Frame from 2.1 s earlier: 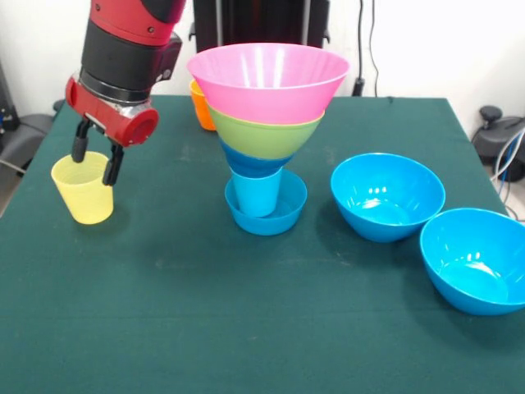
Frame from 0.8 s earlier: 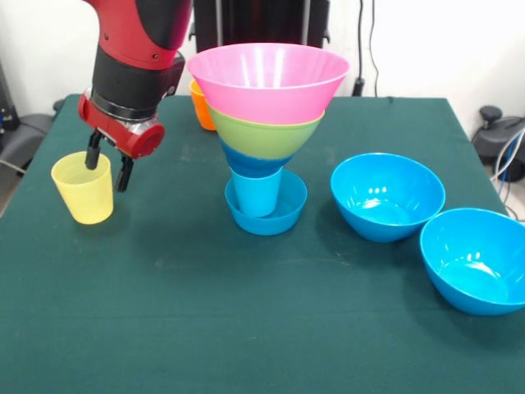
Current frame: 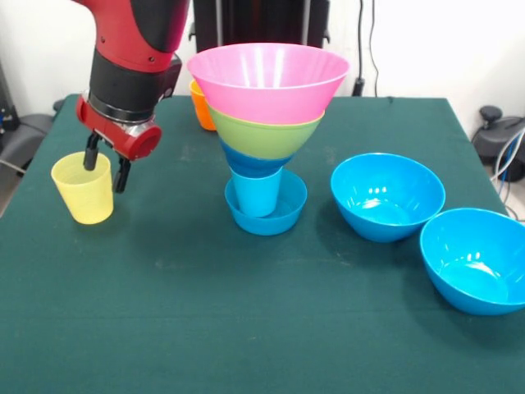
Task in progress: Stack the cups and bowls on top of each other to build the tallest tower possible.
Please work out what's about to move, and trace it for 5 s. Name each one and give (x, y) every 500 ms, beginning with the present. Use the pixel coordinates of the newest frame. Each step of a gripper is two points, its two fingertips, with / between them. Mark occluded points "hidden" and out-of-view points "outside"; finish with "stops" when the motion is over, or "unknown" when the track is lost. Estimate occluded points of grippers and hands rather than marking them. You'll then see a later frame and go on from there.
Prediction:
yellow cup: (84, 187) (84, 187) (84, 187) (84, 187) (81, 178) (79, 175) (62, 163) (47, 122) (65, 57) (98, 0) hidden
gripper: (115, 191)/(95, 174) (124, 196)/(104, 179) (125, 199)/(105, 183) (118, 197)/(99, 181) (103, 189)/(103, 189) (101, 191)/(101, 191) (75, 169)/(75, 169) (59, 126)/(59, 126) (84, 32)/(84, 32) outside outside

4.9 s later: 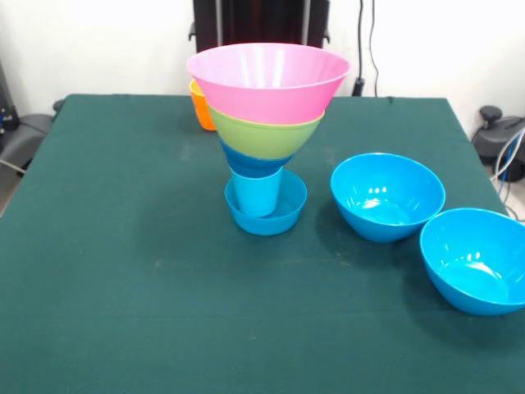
yellow cup: hidden hidden hidden hidden (199, 3) (199, 11) (205, 9) (214, 14) (223, 37) (232, 41) (233, 38)
gripper: outside outside outside outside outside (228, 10)/(228, 10) (238, 7)/(238, 7) (244, 14)/(244, 14) (253, 52)/(253, 52) (260, 54)/(260, 54) (259, 51)/(259, 51)

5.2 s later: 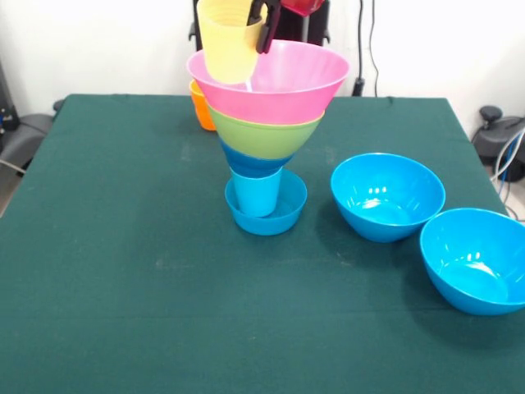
yellow cup: (231, 37) (244, 56) (259, 64) (272, 72) (265, 78) (257, 87) (257, 89) (261, 89) (263, 92) stops
gripper: (257, 51)/(257, 51) (268, 69)/(268, 69) (298, 83)/(298, 83) (299, 86)/(299, 86) (289, 93)/(289, 93) (279, 107)/(279, 107) (279, 106)/(279, 106) (285, 107)/(285, 107) (287, 110)/(287, 110) (287, 114)/(287, 114) (287, 114)/(287, 114)

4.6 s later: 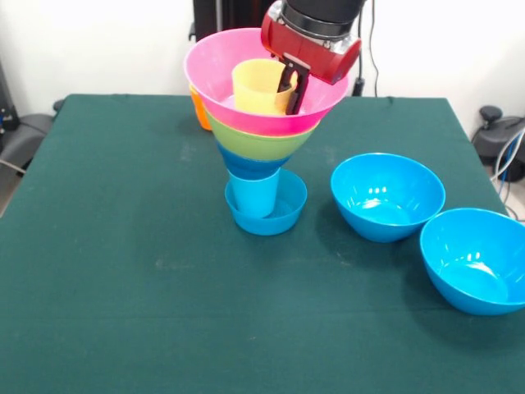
gripper: (287, 114)/(287, 114) (290, 116)/(284, 113) (300, 122)/(273, 106) (295, 114)/(268, 98) (296, 102)/(268, 86) (302, 83)/(274, 66) (313, 64)/(283, 47) (360, 58)/(328, 42) (415, 47)/(381, 32) (440, 55)/(408, 39) (442, 86)/(416, 68)

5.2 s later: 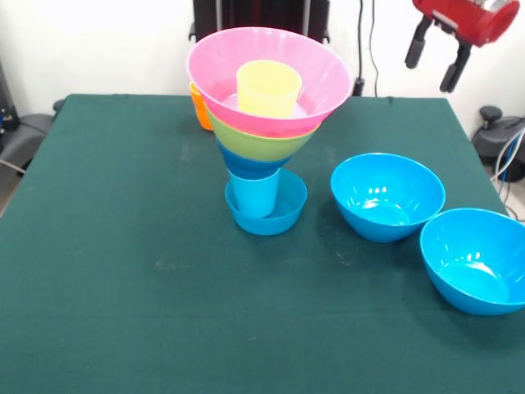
large blue bowl: (387, 196) (387, 196) (387, 196) (387, 196) (387, 196) (387, 196) (382, 200) (376, 205) (371, 210) stops
gripper: (442, 90)/(416, 72) (435, 121)/(413, 102) (405, 169)/(385, 151) (388, 200)/(370, 181) (374, 209)/(359, 190) (362, 211)/(348, 190) (358, 218)/(344, 196) (352, 231)/(339, 208) (356, 233)/(343, 208) (379, 187)/(364, 163) (429, 151)/(412, 130)

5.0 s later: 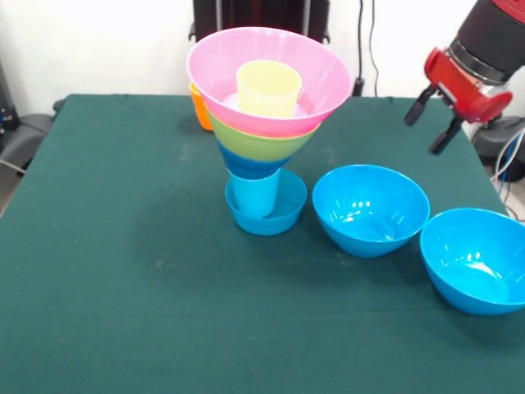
gripper: (426, 152)/(408, 130) (440, 162)/(421, 141) (416, 177)/(403, 156) (411, 174)/(400, 154) (409, 176)/(398, 156) (407, 170)/(396, 150) (400, 171)/(390, 151) (380, 188)/(372, 167) (366, 204)/(359, 183) (360, 197)/(360, 197) (363, 199)/(362, 194)

